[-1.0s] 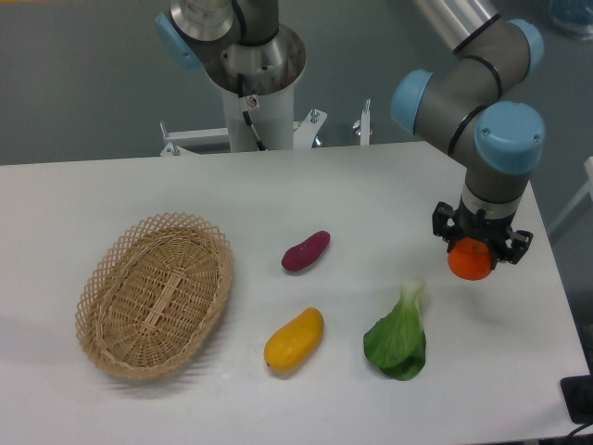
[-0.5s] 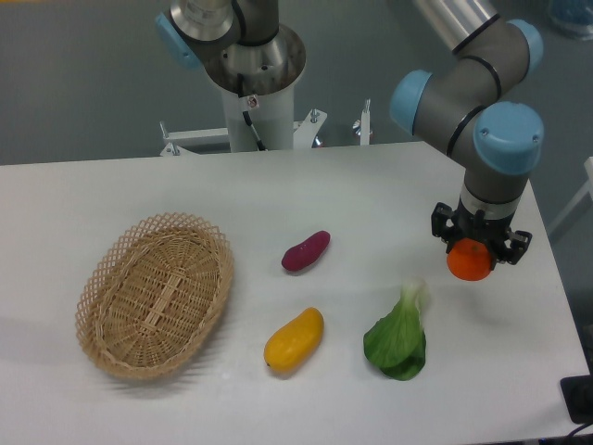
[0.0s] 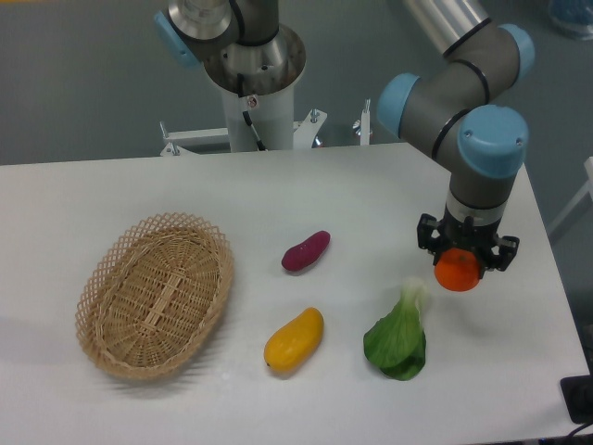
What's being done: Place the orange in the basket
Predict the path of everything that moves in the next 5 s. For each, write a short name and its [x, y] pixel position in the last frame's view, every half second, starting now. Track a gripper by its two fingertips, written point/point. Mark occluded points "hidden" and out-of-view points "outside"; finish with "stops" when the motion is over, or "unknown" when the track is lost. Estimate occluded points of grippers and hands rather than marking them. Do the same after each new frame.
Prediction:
orange: [458, 270] [429, 277] [397, 286] [341, 303] [266, 324] [185, 325] [157, 312] [155, 308] [161, 310] stops
gripper: [472, 271]/[449, 265] [449, 277]/[428, 271] [413, 285]/[392, 279] [367, 301]/[346, 295] [292, 327]/[270, 320] [203, 330]/[181, 319] [163, 310]/[144, 297] [169, 311]/[129, 288] [244, 307]/[195, 291] [374, 290]/[322, 277] [445, 270]/[392, 257]

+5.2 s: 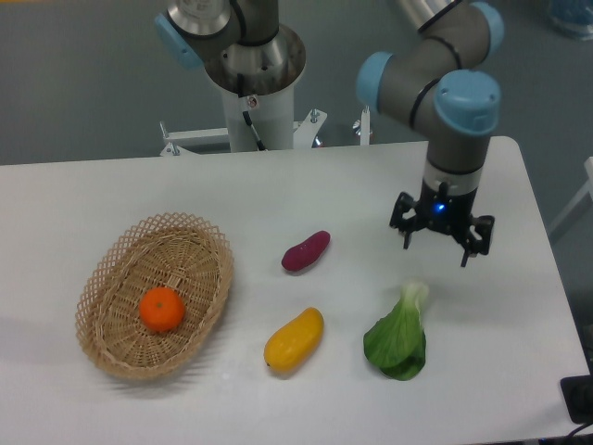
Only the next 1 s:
gripper: [464, 263]/[411, 248] [487, 235]/[438, 212] [486, 236]/[438, 213]

